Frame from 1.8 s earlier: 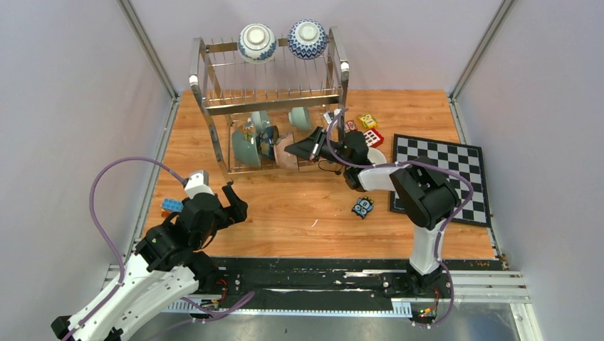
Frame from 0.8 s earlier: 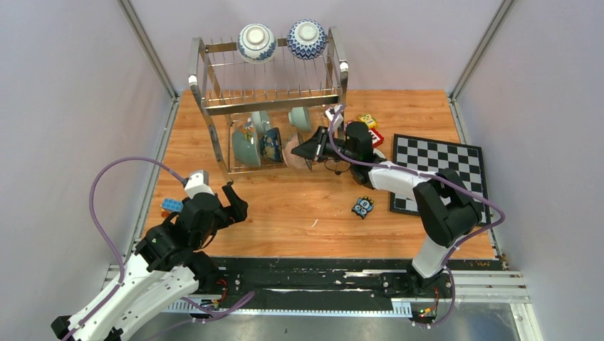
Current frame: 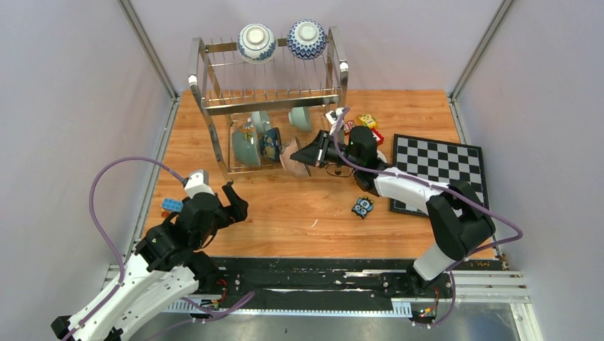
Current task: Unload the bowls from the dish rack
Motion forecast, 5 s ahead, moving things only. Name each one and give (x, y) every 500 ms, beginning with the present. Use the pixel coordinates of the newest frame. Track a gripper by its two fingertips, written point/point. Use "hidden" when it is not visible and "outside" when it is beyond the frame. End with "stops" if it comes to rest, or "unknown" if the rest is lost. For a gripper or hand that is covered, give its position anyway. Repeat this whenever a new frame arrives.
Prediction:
pinkish-brown bowl: (295, 157) (305, 169) (320, 195) (325, 205) (316, 216) (310, 222) (309, 224) (308, 226) (306, 228) (302, 230) (301, 231)
robot's left gripper: (220, 210)/(246, 202) (211, 201)/(238, 191) (224, 200)/(248, 189) (245, 206)/(269, 202) (256, 208)/(279, 210) (264, 211)/(288, 217) (275, 214)/(299, 222) (279, 215)/(295, 222) (279, 217)/(293, 223) (286, 220)/(288, 221) (286, 222)/(286, 222)
robot's right gripper: (291, 156)/(291, 156) (300, 170)/(301, 169) (313, 204)/(314, 203) (316, 228)/(317, 226) (308, 239)/(308, 237) (306, 247)/(306, 245) (305, 248)/(305, 246) (304, 250)/(304, 249) (303, 252)/(303, 250) stops

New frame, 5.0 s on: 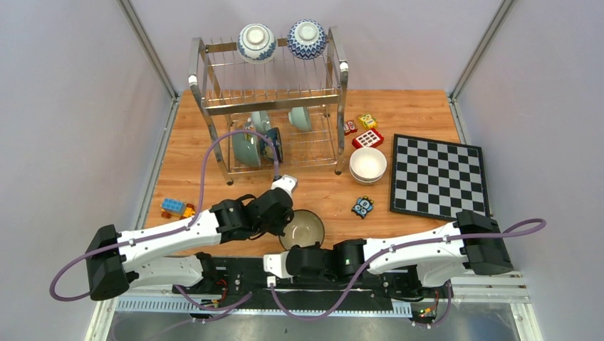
pinkish-brown bowl: (301, 231) (295, 226) (284, 224) (278, 224) (275, 224) (276, 225) (294, 225) (354, 183) (386, 139) (396, 113) (388, 108)
robot's left gripper: (286, 222)/(286, 222) (279, 221)/(279, 221) (264, 222)/(265, 222) (261, 225)/(261, 225) (256, 226)/(257, 225) (257, 225)/(257, 225) (247, 221)/(273, 214) (240, 216)/(265, 212) (248, 219)/(272, 216) (242, 219)/(267, 215) (231, 222)/(256, 216)
robot's right gripper: (299, 256)/(299, 251) (290, 260)/(295, 231) (305, 205)/(328, 196) (294, 221)/(311, 215) (288, 219)/(298, 215) (292, 218)/(294, 217) (307, 221)/(308, 220) (382, 178)/(383, 178) (418, 146)/(419, 146) (408, 121)/(409, 122) (399, 117)/(400, 118)

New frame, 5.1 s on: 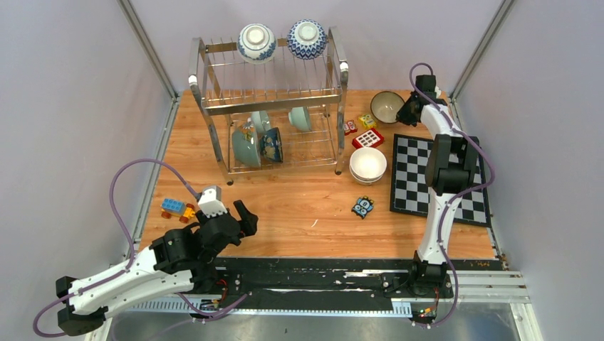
pinkish-brown bowl: (387, 107) (387, 110) (389, 114) (393, 117) stops
robot's left gripper: (231, 222)/(256, 216) (231, 223)/(256, 216) (232, 224)/(257, 217) (233, 224)/(257, 217) (234, 225)/(259, 218) (233, 223)/(258, 217) (233, 210)/(259, 206) (236, 193)/(263, 191) (220, 210)/(248, 204) (220, 215)/(245, 209) (221, 216)/(247, 211)
robot's right gripper: (399, 119)/(399, 120) (398, 122)/(399, 123) (399, 125)/(400, 126) (405, 128)/(406, 129) (401, 122)/(409, 129) (400, 109)/(414, 122) (405, 79)/(421, 91) (317, 191)/(331, 181) (279, 179)/(296, 172) (273, 154)/(286, 153) (271, 147)/(283, 146)

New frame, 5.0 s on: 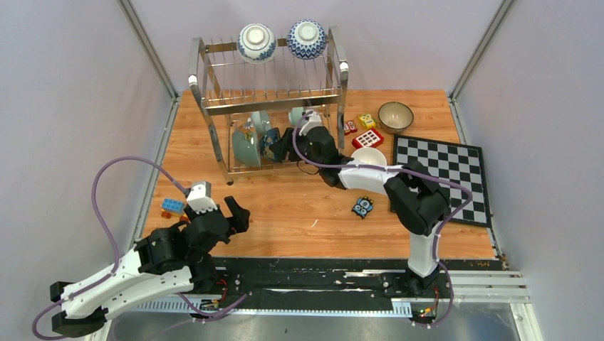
robot's right gripper: (270, 146)/(282, 145) (268, 142)/(276, 140) (270, 154)/(278, 150) (271, 154)/(275, 152) (267, 152)/(271, 150) (266, 150)/(268, 149) (266, 148)/(267, 148) (266, 146)/(266, 146) (265, 146)/(266, 146) (265, 142)/(265, 142) (270, 144)/(270, 144)

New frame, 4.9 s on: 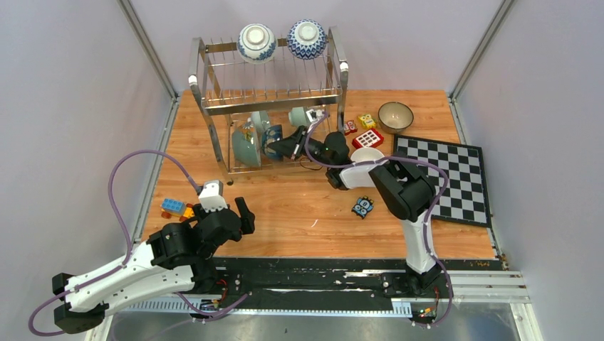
dark blue bowl with beige inside: (273, 143) (283, 154) (301, 172) (315, 197) (317, 217) (312, 225) (304, 231) (304, 230) (305, 230) (301, 232) (290, 222)
robot's left gripper: (225, 219)/(253, 214) (225, 215)/(253, 210) (219, 207)/(249, 201) (234, 202)/(263, 201) (265, 205)/(291, 215) (277, 212)/(300, 226) (280, 218)/(291, 225) (287, 221)/(288, 222) (287, 221)/(289, 222) (285, 222)/(286, 223) (271, 216)/(273, 217)
robot's right gripper: (269, 144)/(269, 144) (279, 157)/(280, 157) (294, 184)/(295, 183) (309, 216)/(310, 215) (313, 238)/(313, 236) (313, 249)/(313, 247) (306, 253)/(306, 251) (306, 252)/(305, 250) (306, 252)/(305, 249) (301, 260)/(298, 233) (298, 224)/(319, 199)

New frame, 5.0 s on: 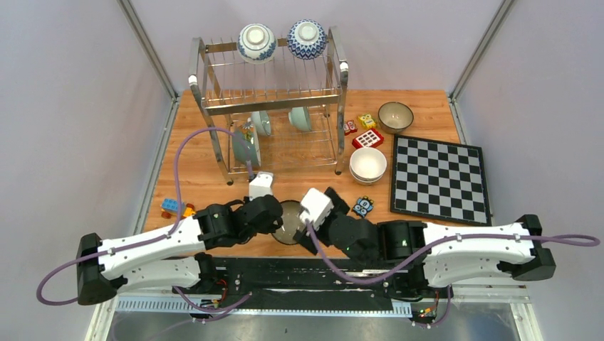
dark blue bowl with beige inside: (291, 222) (279, 218) (274, 220) (273, 221) (273, 220) (274, 221) (288, 220) (334, 188) (408, 129) (418, 110) (410, 106)
robot's left gripper: (272, 216)/(274, 216) (262, 219)/(263, 219) (256, 225)/(258, 225) (256, 225)/(257, 224) (256, 224)/(257, 224) (257, 224)/(258, 224) (252, 219)/(277, 211) (245, 214)/(269, 211) (247, 215)/(273, 214) stops
robot's right gripper: (297, 229)/(317, 201) (305, 213)/(324, 206) (287, 215)/(302, 211) (285, 216)/(296, 212) (288, 217)/(295, 215) (291, 215)/(292, 214) (302, 218)/(303, 218) (355, 169)/(356, 169) (435, 138)/(436, 138) (432, 120)/(432, 120) (420, 112)/(421, 112)

